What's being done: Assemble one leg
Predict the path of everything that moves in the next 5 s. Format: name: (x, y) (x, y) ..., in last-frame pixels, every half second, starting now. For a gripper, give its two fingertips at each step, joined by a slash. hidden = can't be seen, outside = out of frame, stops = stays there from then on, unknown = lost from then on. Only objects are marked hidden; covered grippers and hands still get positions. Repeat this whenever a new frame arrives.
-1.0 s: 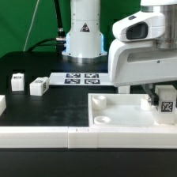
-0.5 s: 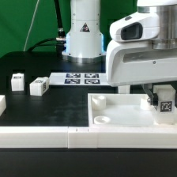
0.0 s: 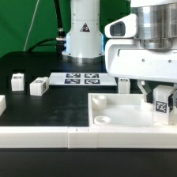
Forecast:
gripper: (154, 102)/(169, 105) (155, 100)/(164, 105) (158, 99)/(163, 105) (150, 98)/(174, 108) (149, 101)/outside (150, 103)/outside (159, 103)/(175, 102) (157, 102)/(173, 103) (158, 101)/(171, 104) (163, 99)/(168, 105) (163, 98)/(169, 107)

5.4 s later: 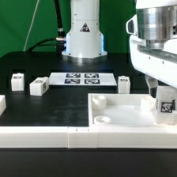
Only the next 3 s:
white table leg with marker tags: (166, 105) (166, 105) (166, 105) (166, 105) (163, 105) (151, 104) (145, 103)
white square tabletop with corner sockets: (127, 114) (127, 114) (127, 114) (127, 114) (125, 113) (115, 110) (112, 108)
gripper: (157, 97)/outside (152, 101)/outside (151, 105)/outside (157, 106)/(175, 106) (156, 105)/(173, 106) (143, 103)/(158, 107) (136, 101)/(152, 108)

